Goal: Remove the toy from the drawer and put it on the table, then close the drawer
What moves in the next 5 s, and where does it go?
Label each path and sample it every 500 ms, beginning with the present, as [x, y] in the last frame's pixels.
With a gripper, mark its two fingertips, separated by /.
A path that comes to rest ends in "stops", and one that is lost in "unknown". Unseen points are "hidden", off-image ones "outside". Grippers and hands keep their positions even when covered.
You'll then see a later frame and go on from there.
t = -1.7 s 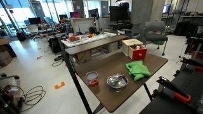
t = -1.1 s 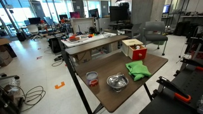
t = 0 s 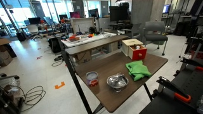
small white and brown plush toy: [137, 48] [137, 48] [137, 48] [137, 48] [137, 48] [137, 48] [139, 47] [145, 45] [151, 44] [158, 48] [164, 54]
gripper: outside/[194, 25] [180, 31]/[166, 32] [160, 32]/[147, 33] [150, 36]/[139, 37] [147, 42]/[136, 43] [145, 45]/[134, 46] [141, 48]/[136, 49] [139, 48]/[138, 48] [150, 44]/[149, 44] [163, 45]/[162, 45] [165, 55]/[164, 55]

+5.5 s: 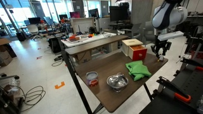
red-fronted wooden drawer: [137, 53] [137, 53] [137, 53] [137, 53] [137, 53] [137, 52] [137, 52] [135, 51] [134, 49] stops
gripper: [164, 55]/[158, 57] [166, 52]/[155, 55] [164, 57]/[154, 60] [155, 58]/[145, 61] [146, 55]/[137, 58] [142, 51]/[133, 53] [142, 51]/[132, 53] [141, 50]/[131, 52] [138, 48]/[129, 50] [137, 48]/[128, 49] [143, 48]/[133, 50]

